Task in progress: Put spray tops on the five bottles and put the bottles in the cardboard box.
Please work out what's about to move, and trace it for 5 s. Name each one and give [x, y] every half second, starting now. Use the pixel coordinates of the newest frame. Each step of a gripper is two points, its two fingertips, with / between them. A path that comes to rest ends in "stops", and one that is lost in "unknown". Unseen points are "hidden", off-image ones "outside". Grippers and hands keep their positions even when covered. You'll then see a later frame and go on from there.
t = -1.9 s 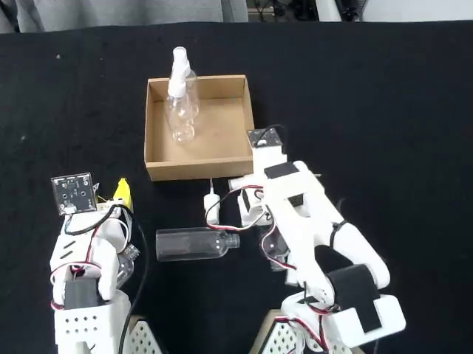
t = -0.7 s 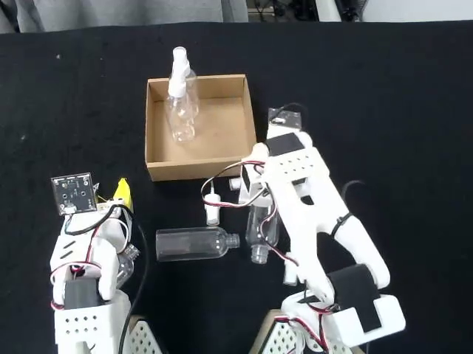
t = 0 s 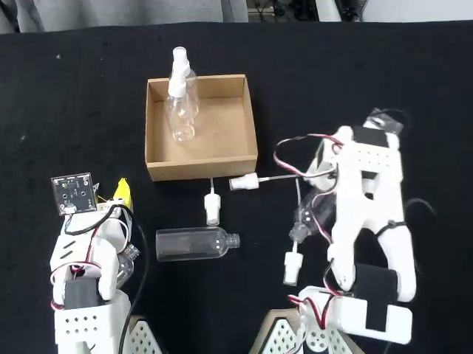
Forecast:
clear plastic bottle: [320, 208] [329, 206] [330, 200] [330, 199] [330, 208] [338, 219] [348, 231] [354, 237] stops
right gripper: [319, 189]/[341, 208] [332, 185]/[348, 210] [335, 181]/[350, 209] [335, 181]/[350, 209] [335, 181]/[357, 215] [337, 186]/[366, 218] [340, 192]/[376, 219] [342, 200]/[382, 217] [342, 209]/[384, 211] [342, 218]/[386, 206] [344, 222]/[384, 201]

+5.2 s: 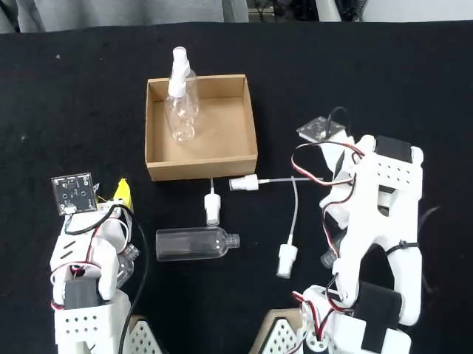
clear plastic bottle: [354, 237] [354, 237] [354, 237] [355, 237] [361, 232] [363, 227] [363, 226] [362, 226] [354, 227] [346, 229] [346, 230]
right gripper: [345, 223]/[383, 199] [350, 228]/[378, 195] [363, 238]/[377, 201] [370, 244]/[377, 207] [363, 247]/[367, 212] [361, 242]/[371, 211] [358, 240]/[372, 212] [354, 238]/[372, 214] [346, 239]/[365, 216] [339, 242]/[356, 218] [340, 243]/[356, 218]

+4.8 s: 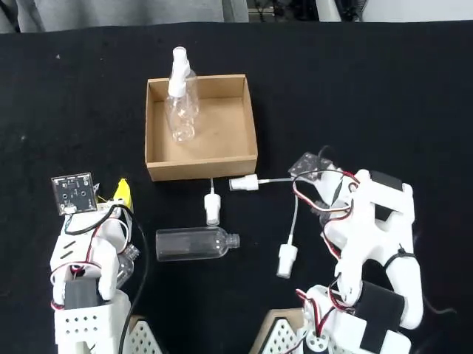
clear plastic bottle: [346, 229] [347, 232] [346, 235] [345, 239] [343, 243] [336, 247] [333, 245] [334, 237] [333, 216] [325, 197] [319, 189]
right gripper: [339, 243]/[356, 218] [340, 244]/[356, 220] [338, 247]/[354, 223] [336, 251]/[352, 226] [333, 254]/[350, 229] [326, 257]/[343, 232] [323, 256]/[340, 231] [323, 247]/[344, 226] [318, 221]/[345, 204] [308, 200]/[338, 186] [300, 188]/[332, 178]

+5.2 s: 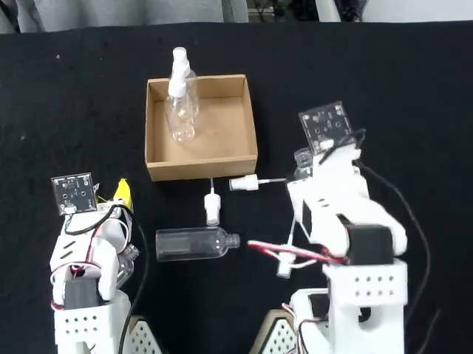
clear plastic bottle: [317, 187] [314, 193] [312, 197] [312, 197] [316, 198] [328, 197] [344, 195] [359, 194] [365, 194] stops
left gripper: [99, 184]/[123, 178] [99, 184]/[123, 178] [99, 184]/[123, 178] [99, 187]/[131, 182] [101, 186]/[143, 182] [122, 187]/[166, 189] [154, 191]/[197, 203] [181, 187]/[223, 198] [197, 178]/[236, 190] [202, 167]/[236, 178] [208, 156]/[236, 167]
right gripper: [297, 184]/[330, 175] [290, 183]/[327, 176] [289, 184]/[325, 178] [290, 184]/[326, 179] [294, 185]/[329, 181] [307, 184]/[342, 181] [324, 180]/[359, 180] [340, 176]/[376, 181] [347, 175]/[383, 181] stops

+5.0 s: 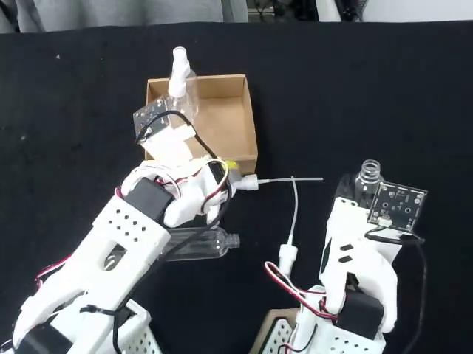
white spray top with tube: [262, 181] [262, 181] [262, 181] [262, 182] [261, 182] [260, 185] [258, 188] [255, 189] [251, 194] [246, 202] [242, 204]
left gripper: [208, 156]/[236, 167] [211, 158]/[238, 170] [214, 160]/[239, 173] [220, 164]/[241, 177] [227, 170]/[245, 186] [233, 175]/[246, 192] [234, 175]/[243, 193] [232, 175]/[239, 192] [232, 177]/[233, 192] [234, 178]/[228, 192] [232, 181]/[224, 192]

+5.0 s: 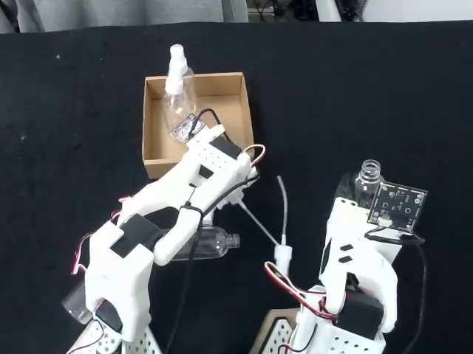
clear plastic bottle: [365, 194] [365, 194] [365, 194] [365, 194] [364, 195] [360, 195] [341, 193] [322, 192] [307, 194] [292, 197] [275, 200]
white spray top with tube: [242, 204] [236, 211] [233, 205] [229, 202] [223, 192] [212, 182] [208, 179] [200, 175] [180, 162] [160, 150] [143, 140]
white spray top with tube: [284, 243] [269, 251] [266, 254] stops
left gripper: [232, 181]/[224, 192] [226, 187]/[217, 198] [225, 181]/[215, 191] [222, 177]/[213, 187] [217, 167]/[207, 176] [203, 157]/[196, 163] [196, 153]/[192, 154] [185, 149]/[185, 144] [162, 140]/[164, 133] [140, 130]/[144, 121] [121, 123]/[127, 111]
right gripper: [347, 175]/[383, 181] [347, 175]/[383, 181] [347, 175]/[383, 181] [347, 175]/[383, 181] [346, 176]/[382, 182] [341, 176]/[377, 182] [321, 177]/[356, 179] [302, 178]/[337, 176] [286, 182]/[320, 177] [269, 186]/[304, 178] [252, 191]/[287, 178]

